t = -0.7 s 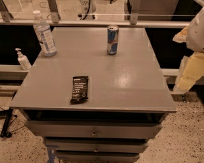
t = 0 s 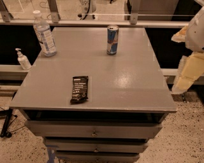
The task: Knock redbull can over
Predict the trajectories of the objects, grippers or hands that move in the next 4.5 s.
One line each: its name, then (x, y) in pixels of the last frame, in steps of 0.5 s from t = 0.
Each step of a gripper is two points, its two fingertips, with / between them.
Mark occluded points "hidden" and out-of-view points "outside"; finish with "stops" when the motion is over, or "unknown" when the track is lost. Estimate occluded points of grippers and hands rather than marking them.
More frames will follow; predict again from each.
blue and silver Red Bull can: (113, 40) (113, 40) (113, 40) (112, 40) (112, 40) (112, 40) (106, 44) (96, 51) (91, 53) (91, 53)
robot gripper with yellow fingers: (173, 92)/(172, 39) (161, 81)/(165, 35) (148, 70)/(157, 31) (136, 61)/(147, 28) (122, 55)/(133, 26) (108, 49)/(118, 25) (99, 46)/(108, 26) (98, 46)/(105, 29) (113, 46)/(120, 27) (125, 47)/(133, 25)

